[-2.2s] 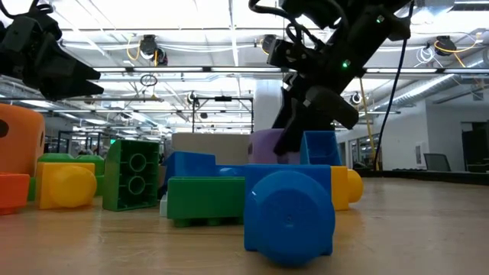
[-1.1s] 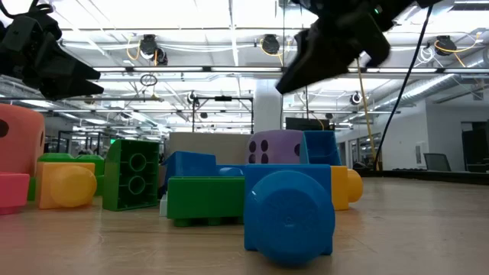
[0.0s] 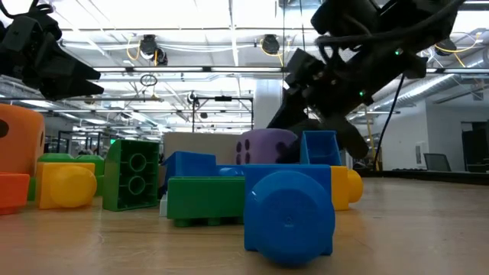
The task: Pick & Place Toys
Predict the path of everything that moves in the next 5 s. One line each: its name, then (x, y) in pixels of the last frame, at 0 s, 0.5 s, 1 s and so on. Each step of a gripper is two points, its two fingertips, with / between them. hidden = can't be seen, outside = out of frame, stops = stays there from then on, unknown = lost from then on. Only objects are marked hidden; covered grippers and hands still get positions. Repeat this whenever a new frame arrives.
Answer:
purple foam die: (267, 157) (266, 159) (267, 118) (242, 97) (249, 121) (254, 141) (256, 144) hidden hidden hidden hidden
beige box: (219, 160) (215, 159) (215, 159) (215, 159) (222, 159) (228, 159) (232, 157) (235, 158) (238, 159) stops
robot's right gripper: (288, 162)/(276, 140) (290, 166)/(284, 155) (280, 99)/(275, 92) (254, 77)/(255, 73) (250, 120)/(250, 114) (262, 127)/(263, 120) (264, 130)/(264, 123) (260, 128)/(264, 119) (262, 113)/(267, 106) (282, 106)/(281, 106) (286, 132)/(285, 129)

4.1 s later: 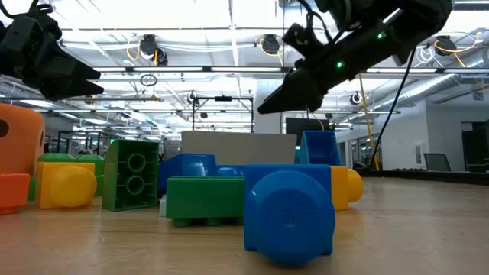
robot's left gripper: (105, 90)/(101, 76) (105, 90)/(101, 76) (105, 90)/(101, 76) (105, 90)/(101, 76) (105, 90)/(101, 76) (105, 90)/(101, 76) (105, 90)/(101, 76) (105, 90)/(101, 76) (105, 90)/(101, 76) (105, 87)/(102, 73) (109, 69)/(105, 48)
robot's right gripper: (264, 105)/(269, 100) (287, 114)/(284, 112) (288, 135)/(287, 132) (290, 135)/(289, 134) (289, 135)/(289, 135) (288, 132)/(288, 132) (288, 131)/(288, 131) (285, 128)/(285, 127) (292, 64)/(289, 69) outside/(324, 17) outside/(327, 14)

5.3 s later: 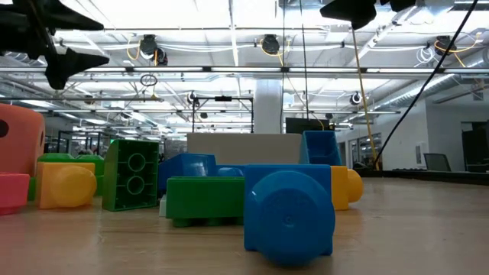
orange foam die: (6, 151) (5, 151) (4, 150) (2, 150) (37, 99) (71, 49) (134, 15) (194, 66) (209, 115) (213, 139) (214, 149)
robot's left gripper: (110, 58)/(103, 27) (51, 93)/(42, 43) (6, 134)/(6, 82) outside outside outside outside (193, 58)/(195, 55) (207, 103)/(209, 106) (211, 127)/(211, 134) (214, 110)/(222, 115)

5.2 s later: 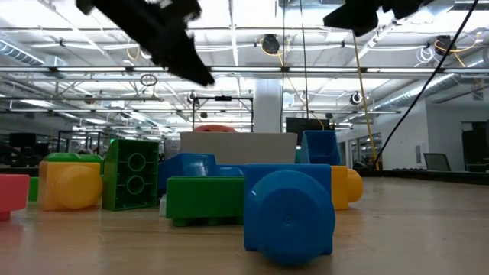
robot's left gripper: (208, 84)/(215, 81) (168, 77)/(175, 57) (158, 91)/(163, 68) stops
robot's right gripper: (345, 0)/(327, 19) (329, 56)/(315, 72) (365, 79)/(324, 116) (343, 118)/(321, 130) (360, 75)/(324, 108) (338, 119)/(319, 136) (325, 126)/(316, 132) (334, 154)/(322, 142) (357, 172)/(335, 171) (341, 160)/(322, 158) (324, 181)/(307, 173)

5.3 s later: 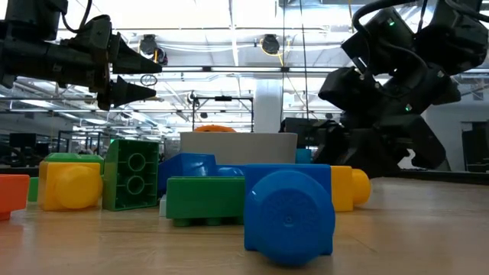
teal block: hidden hidden hidden hidden hidden hidden hidden hidden (279, 65) (282, 56) (284, 50)
robot's left gripper: (158, 92)/(163, 69) (158, 93)/(163, 67) (157, 95)/(163, 66) (156, 97)/(163, 68) (156, 98)/(163, 70) (156, 98)/(163, 70) (156, 99)/(163, 71) (159, 100)/(164, 68) (223, 55)/(227, 7) (284, 70)/(301, 26) (293, 60)/(298, 42)
robot's right gripper: (318, 179)/(305, 173) (301, 149)/(300, 149) (299, 117)/(299, 117) (308, 119)/(300, 117) (308, 123)/(299, 130) (296, 168)/(295, 166) (294, 165)/(290, 166) (291, 131)/(283, 135) (296, 64)/(295, 58) (299, 50)/(298, 41) (299, 52)/(298, 41)

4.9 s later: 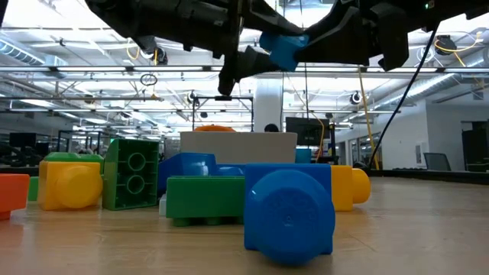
yellow block: (340, 188) (340, 188) (340, 188) (340, 188) (340, 188) (340, 188) (340, 188) (340, 188) (330, 134) (318, 78) (312, 59)
long blue block: hidden hidden hidden hidden hidden hidden hidden hidden (324, 187) (334, 189) (344, 191)
robot's left gripper: (292, 62)/(300, 36) (261, 55)/(267, 46) (209, 117)/(216, 113) (198, 140)/(215, 131) (215, 110)/(229, 98) (193, 84)/(200, 66) (188, 58)/(186, 34) (188, 56)/(184, 29) (188, 48)/(184, 21) (188, 40)/(183, 11) (209, 42)/(205, 16)
robot's right gripper: (298, 50)/(298, 40) (302, 53)/(304, 44) (299, 44)/(305, 44) (296, 60)/(301, 60) (308, 39)/(295, 55) (300, 75)/(280, 91) (330, 95)/(291, 118) (341, 177)/(300, 179) (333, 135)/(321, 138) (332, 74)/(324, 79) (301, 62)/(297, 67)

